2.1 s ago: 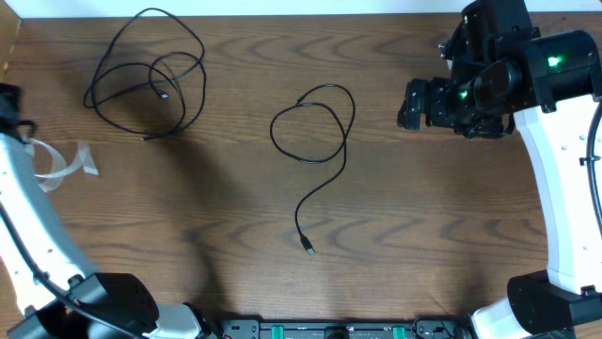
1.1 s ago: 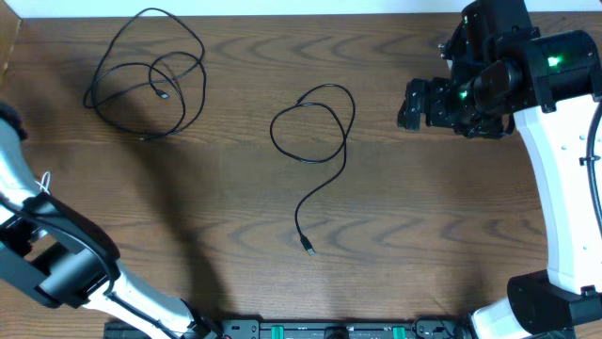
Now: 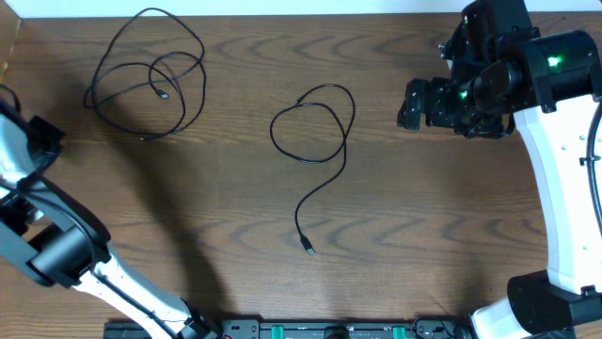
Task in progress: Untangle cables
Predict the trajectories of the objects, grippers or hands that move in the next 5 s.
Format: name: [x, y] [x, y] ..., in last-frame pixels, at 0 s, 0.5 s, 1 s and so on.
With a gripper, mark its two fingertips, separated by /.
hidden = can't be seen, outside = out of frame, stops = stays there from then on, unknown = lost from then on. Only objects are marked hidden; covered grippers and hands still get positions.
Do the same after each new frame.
robot's left gripper: [52, 159]/[53, 157] [31, 193]/[32, 191] [6, 230]/[7, 228] [6, 174]/[6, 173] [142, 110]/[150, 83] [255, 124]/[285, 114] [261, 142]/[288, 129] [257, 152]/[282, 139] [261, 149]/[275, 142] [267, 145]/[268, 144] [251, 114]/[253, 114]

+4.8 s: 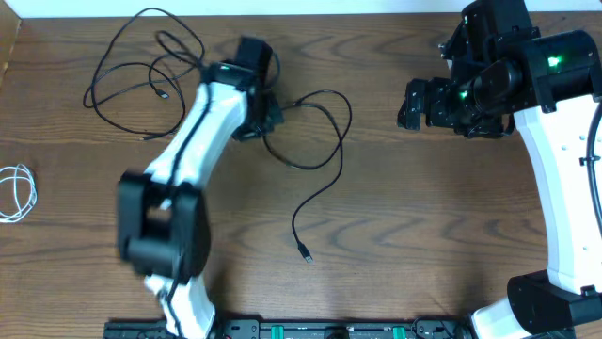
robot's left gripper: [259, 124]/[261, 123] [257, 125]/[268, 121] [276, 179]/[305, 177] [289, 200]/[316, 201] [289, 206]/[314, 210] [290, 207]/[310, 210] [298, 206]/[299, 206] [302, 188]/[303, 188] [293, 171]/[314, 177] [310, 168]/[330, 172] [309, 179]/[324, 182]

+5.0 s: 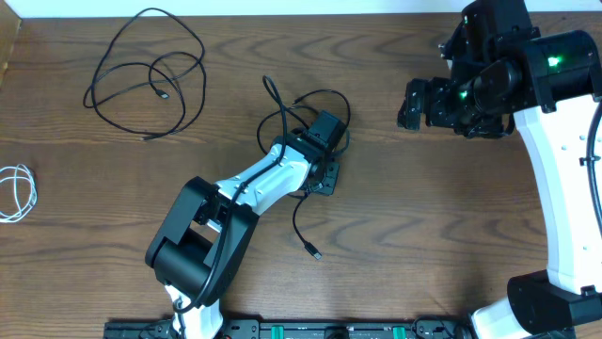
robot's left gripper: [309, 179]/[324, 182] [316, 181]/[317, 182] [314, 182]/[315, 182] [299, 168]/[319, 175] [274, 211]/[302, 209] [270, 228]/[300, 225] [282, 236]/[308, 230] [295, 237]/[306, 233] [299, 234]/[300, 233] [301, 197]/[303, 197] [275, 164]/[289, 163]

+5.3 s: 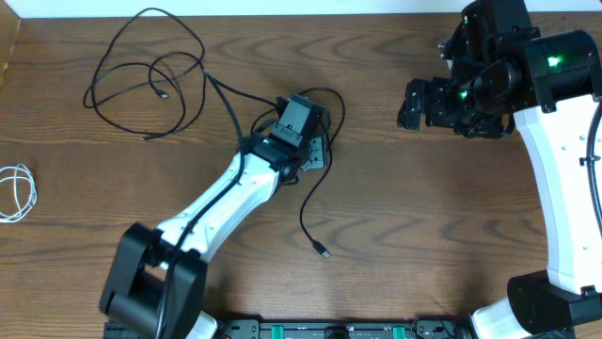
shorter black USB cable: [307, 151] [307, 151] [307, 151] [307, 151] [284, 168] [279, 173] stops
robot's left gripper: [291, 148]/[318, 145] [282, 153]/[310, 156] [279, 159]/[308, 169] [286, 160]/[314, 172] [295, 179]/[297, 179] [314, 198]/[316, 198] [272, 165]/[293, 165] [251, 137]/[283, 131] [270, 116]/[302, 109] [274, 121]/[295, 115] [282, 128]/[303, 124]

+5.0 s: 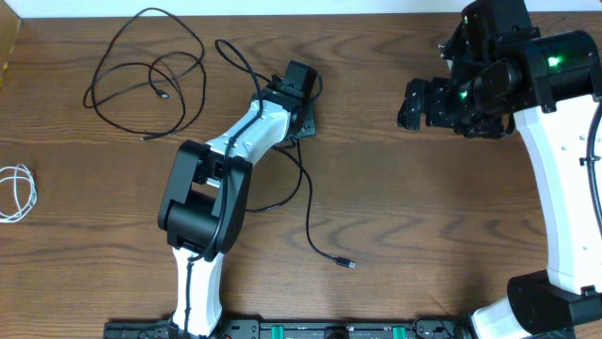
shorter black USB cable: [278, 175] [271, 177] [278, 174] [245, 190] [184, 202] [150, 209] stops
robot's left gripper: [282, 128]/[303, 124] [288, 132]/[290, 132] [291, 115]/[292, 115] [233, 122]/[235, 121] [93, 148]/[94, 146] [85, 174]/[91, 161] [136, 185]/[149, 166] [198, 207]/[214, 193] [204, 217]/[217, 202] [201, 222]/[213, 208] [194, 204]/[202, 193]

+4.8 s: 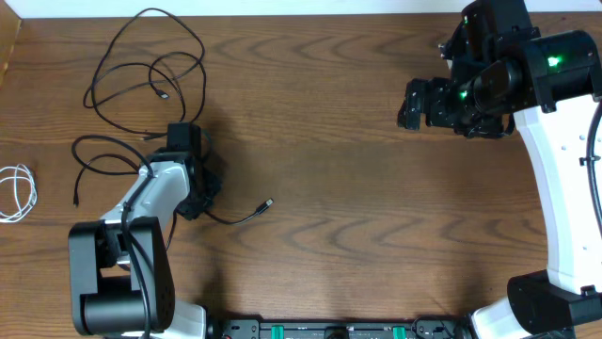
shorter black USB cable: [154, 209] [155, 207] [152, 202] [129, 177] [115, 163] stops
robot's left gripper: [195, 208]/[205, 195] [196, 199]/[197, 198] [194, 186]/[196, 185] [152, 144]/[153, 142] [105, 145]/[106, 144] [98, 162]/[120, 147] [142, 169]/[171, 145] [173, 173]/[199, 145] [180, 180]/[190, 156] [176, 182]/[182, 172] [174, 188]/[182, 173]

